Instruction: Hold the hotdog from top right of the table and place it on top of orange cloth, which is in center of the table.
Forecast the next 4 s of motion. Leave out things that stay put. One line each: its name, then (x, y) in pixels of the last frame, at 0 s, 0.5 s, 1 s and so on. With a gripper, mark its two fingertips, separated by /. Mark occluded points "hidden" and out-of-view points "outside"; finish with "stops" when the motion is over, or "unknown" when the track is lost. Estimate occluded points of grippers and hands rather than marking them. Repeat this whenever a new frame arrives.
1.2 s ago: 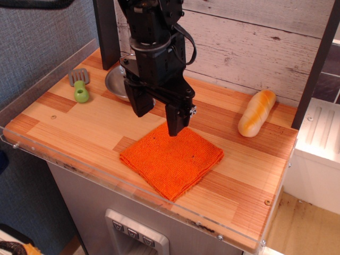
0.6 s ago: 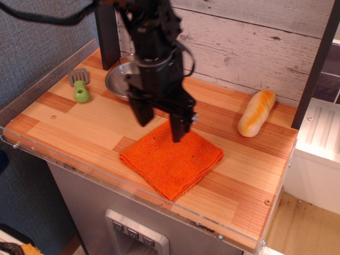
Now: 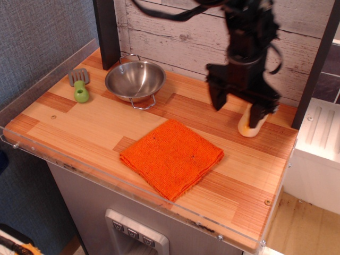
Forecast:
toy hotdog bun: (257, 113) (257, 113) (259, 114) (260, 109) (194, 134) (178, 147) (176, 154) stops
black robot gripper: (217, 110)/(252, 127) (234, 102)/(272, 116) (240, 116)/(270, 128) (244, 113)/(273, 125) (179, 135)/(206, 150) (160, 151)/(186, 166) (153, 151)/(186, 170) (146, 125)/(180, 141) (141, 110)/(177, 123)

